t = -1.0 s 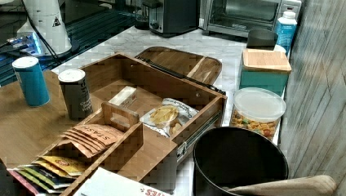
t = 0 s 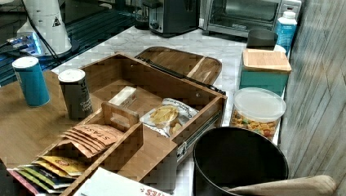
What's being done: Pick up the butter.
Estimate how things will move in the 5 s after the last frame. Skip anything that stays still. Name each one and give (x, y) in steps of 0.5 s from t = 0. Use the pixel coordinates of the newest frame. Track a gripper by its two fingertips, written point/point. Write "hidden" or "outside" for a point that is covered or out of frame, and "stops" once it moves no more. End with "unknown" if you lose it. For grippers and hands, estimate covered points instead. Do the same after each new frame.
stick of butter: (122, 99) (122, 99) (122, 99) (122, 99) (122, 99) (122, 99) (122, 99) (122, 99) (122, 99) (116, 86) (122, 58)
black robot gripper: outside outside outside outside (109, 72)/(144, 80) (99, 89)/(134, 96) (102, 97)/(133, 105) (108, 102)/(135, 111) (113, 103)/(130, 109) (110, 88)/(123, 93) (119, 59)/(131, 64)

